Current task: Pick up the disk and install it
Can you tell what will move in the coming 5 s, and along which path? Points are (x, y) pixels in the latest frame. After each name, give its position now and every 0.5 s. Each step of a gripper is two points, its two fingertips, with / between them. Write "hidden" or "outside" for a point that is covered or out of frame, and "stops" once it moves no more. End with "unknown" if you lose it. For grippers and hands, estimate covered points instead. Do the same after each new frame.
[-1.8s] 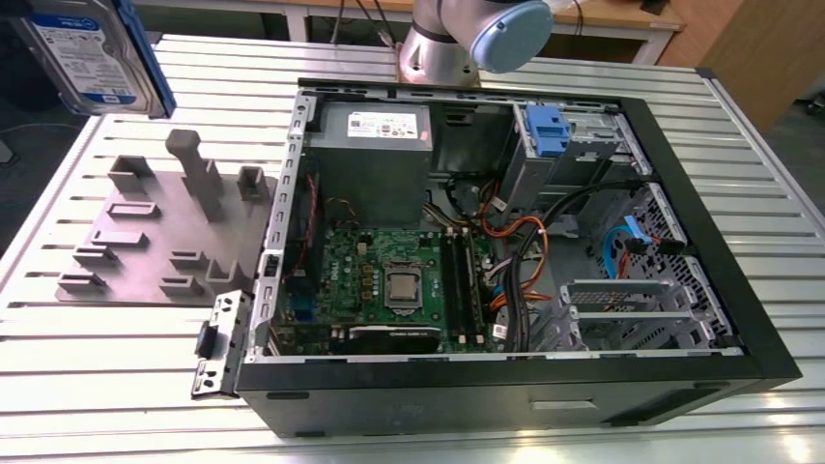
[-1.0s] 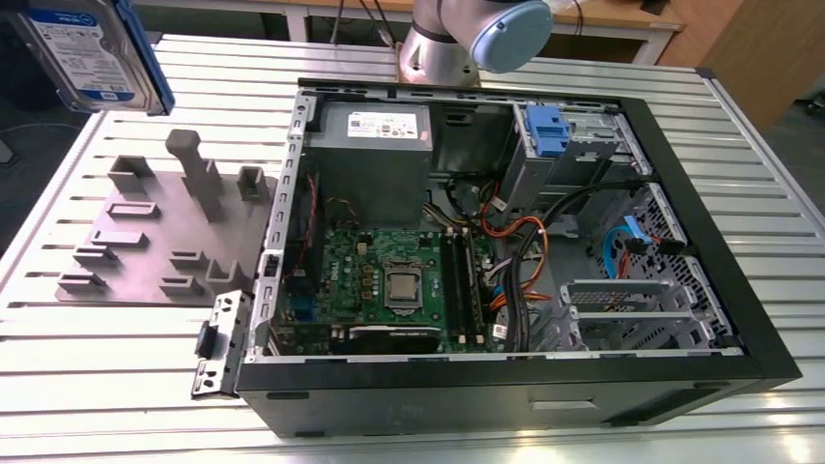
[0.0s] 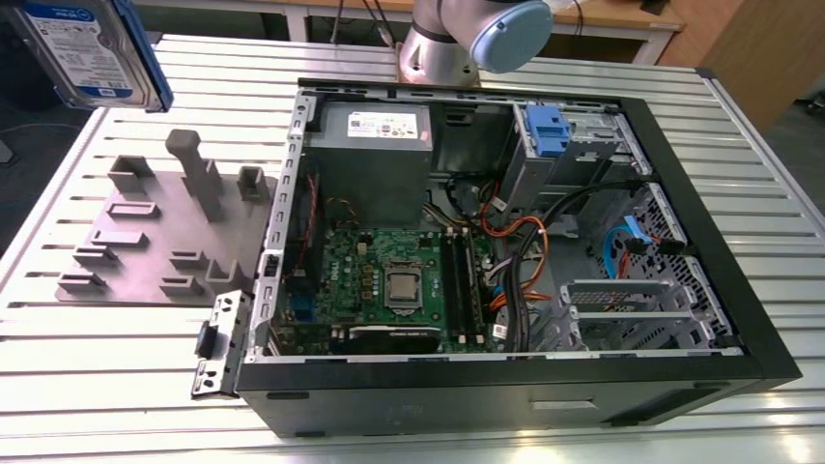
gripper: outside/(15, 2) outside outside outside outside outside outside outside outside outside outside

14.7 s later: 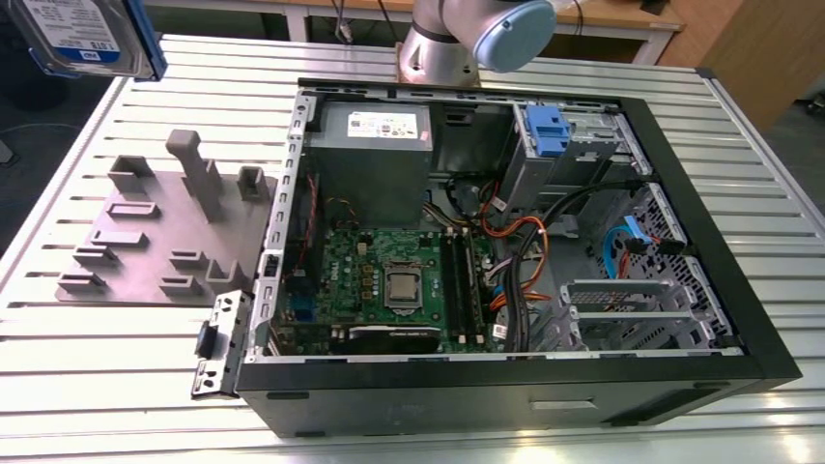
hard drive in blue caddy: (89, 37) (92, 37) (94, 37) (97, 37) (99, 38) (101, 38) (103, 39) (106, 39) stops

